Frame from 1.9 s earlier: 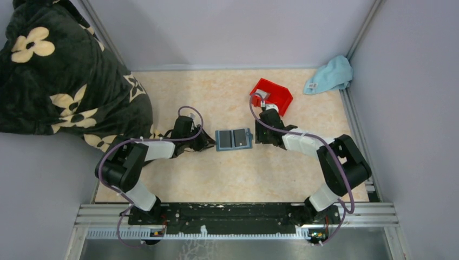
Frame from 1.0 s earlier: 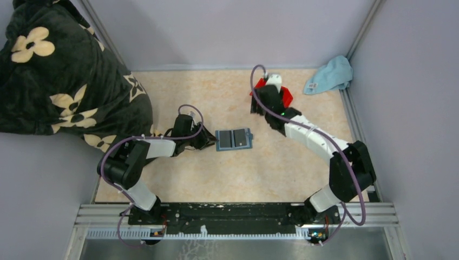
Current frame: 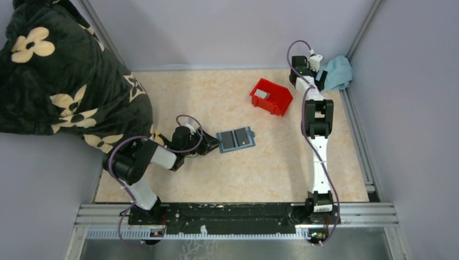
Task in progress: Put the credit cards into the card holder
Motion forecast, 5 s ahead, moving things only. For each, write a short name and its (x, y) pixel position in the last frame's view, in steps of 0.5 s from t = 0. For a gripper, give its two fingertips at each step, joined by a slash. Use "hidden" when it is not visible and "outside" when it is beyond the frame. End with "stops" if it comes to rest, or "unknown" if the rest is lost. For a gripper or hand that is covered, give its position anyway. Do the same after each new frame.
light blue cloth: (331, 76) (333, 75) (255, 69) (171, 91) stops
robot's right gripper: (309, 82)/(324, 88) (326, 87)/(326, 87) (256, 62)/(257, 62) (212, 76)/(231, 71) (235, 99)/(256, 93) (243, 135)/(262, 127) (243, 139)/(261, 131) (244, 133)/(261, 127) (252, 129)/(256, 128) (250, 124)/(251, 124) (237, 125)/(238, 125)

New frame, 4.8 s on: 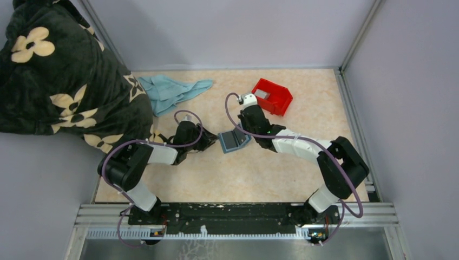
robot's left gripper: (214, 142)/(218, 138) (218, 142)/(220, 141) (219, 143)/(219, 143) (218, 145)/(218, 144) (205, 150)/(206, 149) (202, 149)/(203, 149) (206, 145)/(207, 145) (206, 142)/(207, 142) (211, 125)/(213, 124) (229, 122)/(230, 122) (227, 141)/(228, 141)
robot's right gripper: (245, 122)/(245, 122) (226, 130)/(226, 129) (218, 139)/(221, 138) (214, 144)/(219, 140) (207, 145)/(212, 142) (232, 122)/(234, 121) (229, 137)/(230, 136) (227, 147)/(228, 147) (226, 153)/(228, 153) (228, 154)/(230, 154) (236, 145)/(247, 144)

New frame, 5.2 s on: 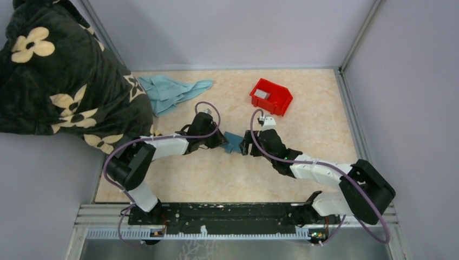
blue card holder: (233, 142) (233, 141) (234, 140) (234, 139) (234, 139) (234, 140) (238, 144) (238, 150) (237, 155) (239, 156) (241, 156)
robot's left gripper: (227, 142)/(228, 142) (227, 142)/(228, 142) (228, 141)/(229, 141) (228, 141)/(229, 140) (228, 141)/(229, 140) (215, 138)/(218, 136) (210, 133)/(213, 131) (207, 143)/(211, 141) (207, 145)/(211, 143) (207, 146)/(211, 144) (216, 150)/(219, 148)
robot's right gripper: (240, 144)/(254, 143) (242, 140)/(255, 140) (234, 135)/(246, 136) (236, 133)/(242, 133) (239, 135)/(240, 135) (238, 134)/(239, 134) (240, 142)/(241, 141) (231, 155)/(232, 155) (230, 167)/(237, 159) (225, 172)/(234, 163) (232, 162)/(243, 157)

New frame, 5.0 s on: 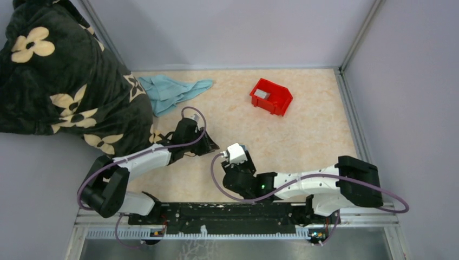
robot's left gripper: (215, 149)/(219, 147) (225, 153)/(228, 152) (229, 155)/(232, 154) (230, 155)/(233, 155) (230, 156)/(234, 155) (231, 157)/(235, 157) stops
robot's right gripper: (231, 163)/(242, 157) (236, 154)/(246, 152) (240, 153)/(249, 152) (241, 154)/(249, 154) (243, 156)/(248, 155) (245, 157)/(249, 157) (247, 157)/(247, 157) (244, 157)/(244, 157) stops

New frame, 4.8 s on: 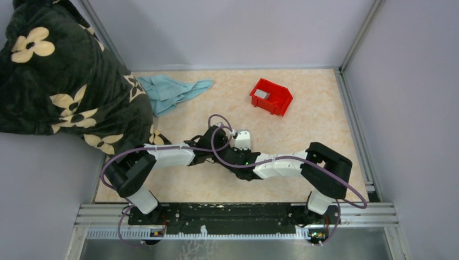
blue card holder: hidden hidden hidden (240, 165) hidden hidden (255, 171) (253, 170) (246, 162) (238, 153) (232, 146)
robot's left gripper: (232, 159)/(236, 158) (233, 160)/(236, 159) (233, 161)/(236, 161) (232, 162)/(236, 162) (232, 161)/(237, 160) (233, 159)/(237, 158) (237, 159)/(241, 158) (240, 167)/(243, 167) (240, 168)/(243, 168) (227, 156)/(230, 154) (220, 149)/(223, 147)
robot's right gripper: (241, 158)/(241, 158) (243, 160)/(243, 160) (244, 161)/(244, 161) (242, 163)/(242, 163) (242, 164)/(248, 166) (248, 160)/(257, 161) (260, 160)/(260, 160) (268, 176)/(268, 176) (264, 170)/(265, 170) (252, 158)/(253, 158) (243, 146)/(243, 146)

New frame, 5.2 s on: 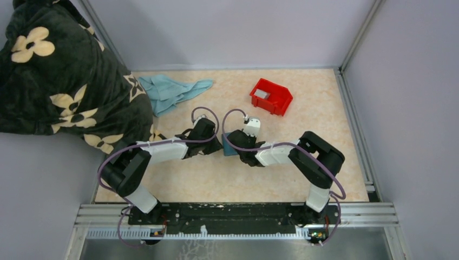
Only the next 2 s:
robot's left gripper: (219, 148)/(222, 147) (216, 147)/(221, 145) (202, 141)/(213, 137) (178, 134)/(195, 128) (171, 134)/(190, 129)
robot's right gripper: (242, 142)/(242, 142) (242, 143)/(243, 143) (245, 138)/(258, 139) (269, 132)/(291, 136) (280, 136)/(302, 142)

